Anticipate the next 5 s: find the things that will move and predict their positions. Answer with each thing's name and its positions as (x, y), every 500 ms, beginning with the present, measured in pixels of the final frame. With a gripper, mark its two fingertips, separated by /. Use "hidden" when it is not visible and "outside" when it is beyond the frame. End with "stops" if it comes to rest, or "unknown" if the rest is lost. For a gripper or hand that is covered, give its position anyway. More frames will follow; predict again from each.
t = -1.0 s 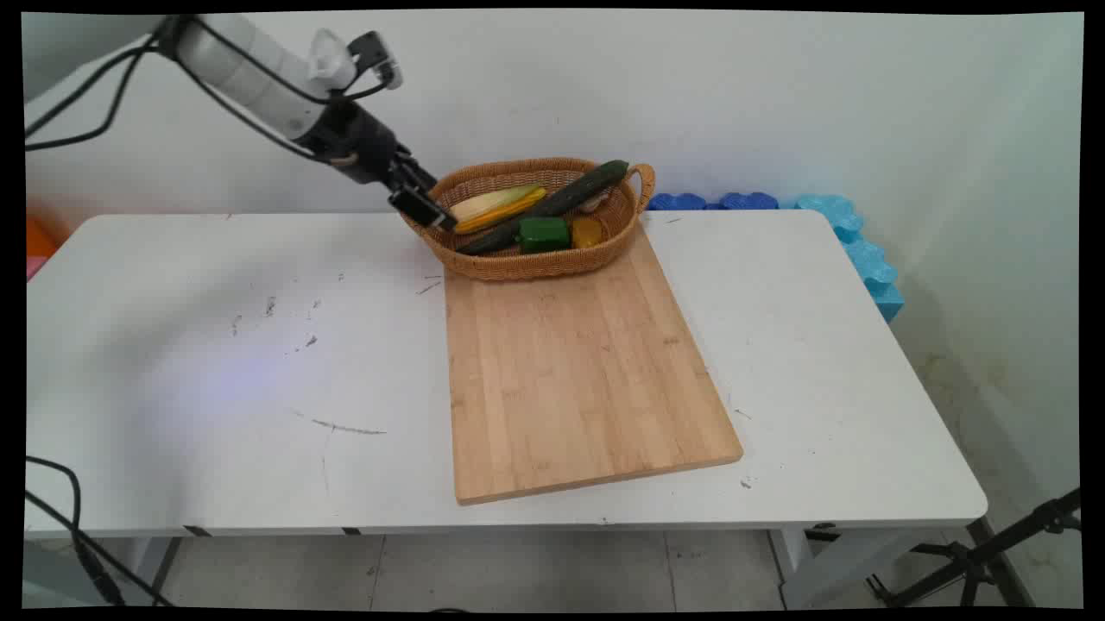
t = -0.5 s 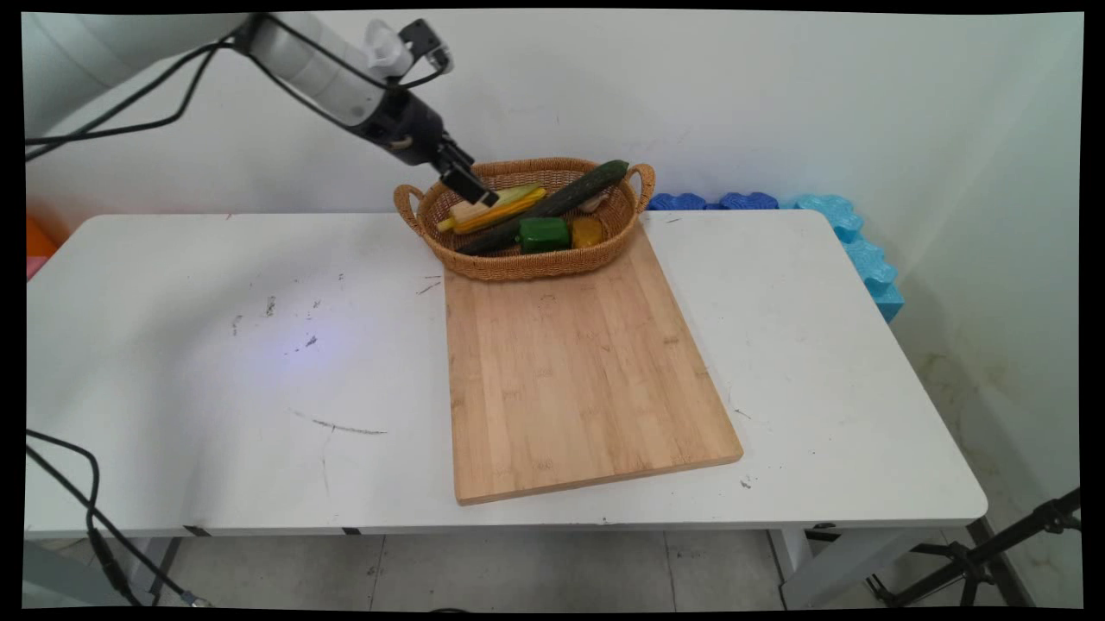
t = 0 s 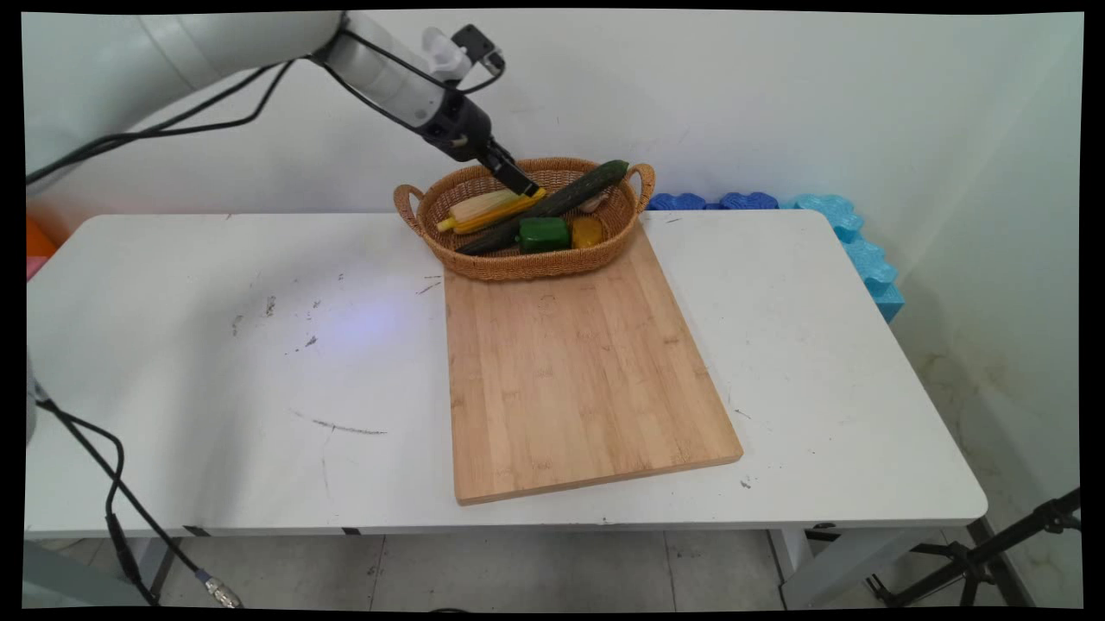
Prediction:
long dark green cucumber: (546, 209) (546, 209) (546, 209) (546, 209) (546, 209) (547, 203) (552, 193) (555, 183) (555, 182) (549, 197) (540, 236)
black two-finger gripper: (530, 195)/(535, 188) (559, 205)/(555, 193) (565, 211)/(557, 195) (569, 216)/(559, 198) (567, 213)/(558, 200) (566, 203)/(559, 191) (576, 192)/(569, 179) (584, 183)/(577, 169) (585, 185)/(578, 170) (578, 201)/(572, 185) (569, 239)/(562, 222)

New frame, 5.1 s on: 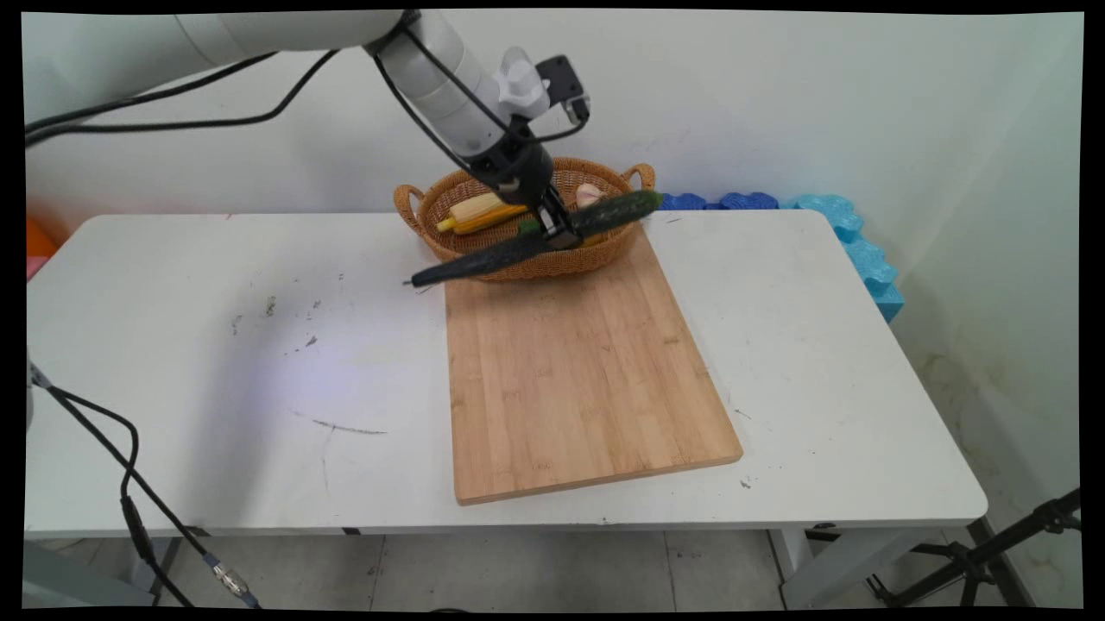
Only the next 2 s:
long dark green cucumber: (539, 242) (532, 277) (530, 290) (528, 301) (527, 312)
black two-finger gripper: (568, 245)/(561, 228) (560, 284)/(555, 267) (557, 299)/(552, 282) (554, 312)/(550, 295) (551, 326)/(547, 309)

